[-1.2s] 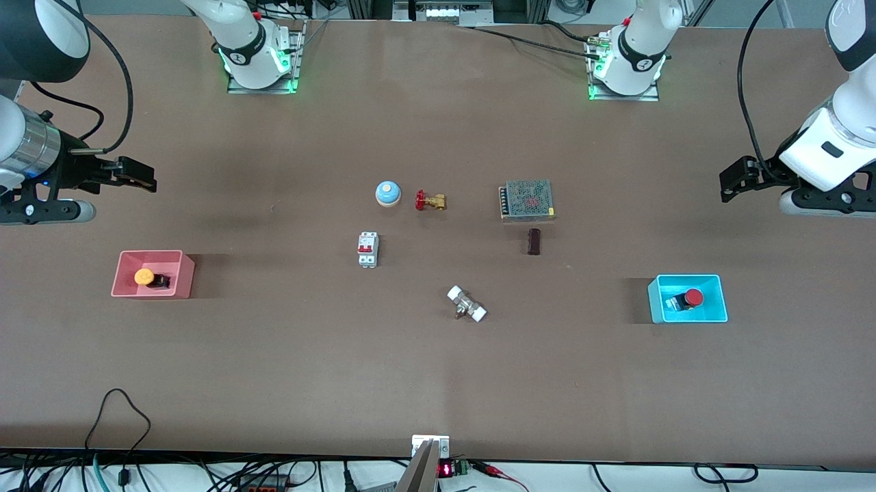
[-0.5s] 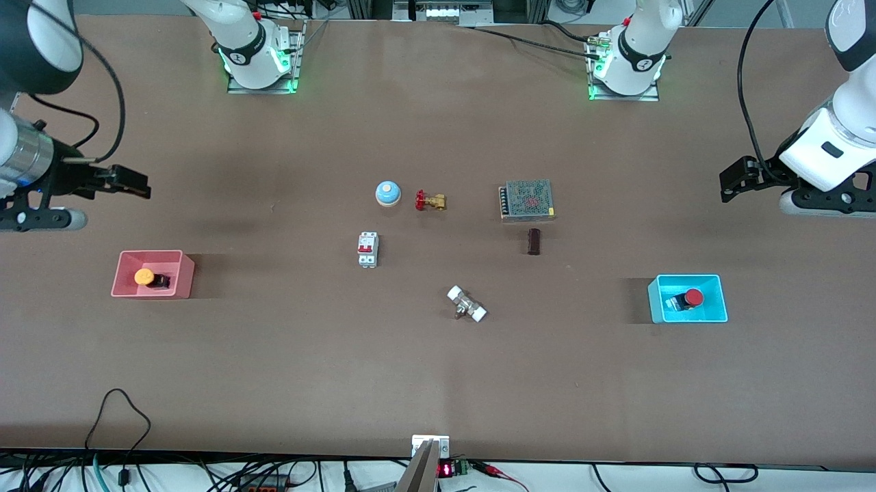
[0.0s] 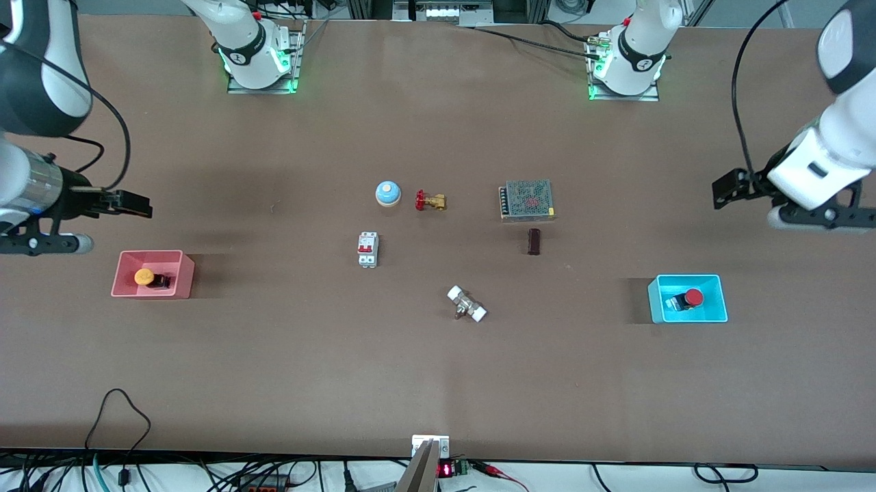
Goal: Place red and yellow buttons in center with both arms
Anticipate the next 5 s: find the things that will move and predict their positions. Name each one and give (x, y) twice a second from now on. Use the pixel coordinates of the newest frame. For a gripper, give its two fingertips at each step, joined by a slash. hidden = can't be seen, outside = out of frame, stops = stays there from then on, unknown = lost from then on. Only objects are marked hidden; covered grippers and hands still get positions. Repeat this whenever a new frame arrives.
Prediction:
yellow push button: (151, 279) (151, 279) (151, 279) (151, 279) (151, 279) (151, 279) (151, 279) (149, 278) (180, 258) (229, 251) (268, 261)
red push button: (686, 299) (686, 299) (686, 299) (686, 299) (686, 299) hidden hidden hidden hidden hidden (557, 298)
robot's left gripper: (717, 205)/(770, 207) (693, 261)/(737, 261) (676, 301)/(715, 300) (671, 302)/(701, 301) (676, 302)/(690, 302) (695, 294)/(711, 294) (576, 284)/(591, 285) (548, 300)/(562, 300) (540, 300)/(572, 300) (562, 301)/(605, 300) (685, 250)/(739, 253)
robot's right gripper: (99, 214)/(148, 214) (106, 247)/(153, 247) (103, 269)/(147, 265) (114, 279)/(155, 274) (124, 279)/(164, 275) (131, 282)/(170, 277) (143, 282)/(164, 279) (144, 280)/(162, 278) (141, 243)/(160, 241) (235, 247)/(253, 247) (263, 262)/(279, 261)

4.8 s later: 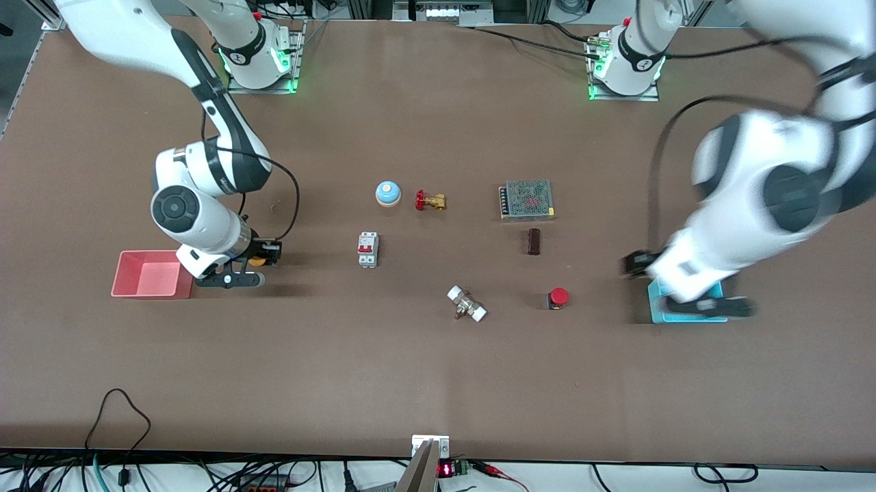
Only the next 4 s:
yellow push button: (261, 260) (278, 262) stops
robot's left gripper: (631, 274)/(681, 277) (702, 215)/(759, 217) (703, 214)/(757, 214) (704, 200)/(757, 201) stops
robot's right gripper: (255, 258)/(272, 258) (270, 262)/(286, 261) (266, 262)/(291, 261) (243, 272)/(281, 272) (105, 216)/(152, 225) (84, 178)/(134, 186) stops

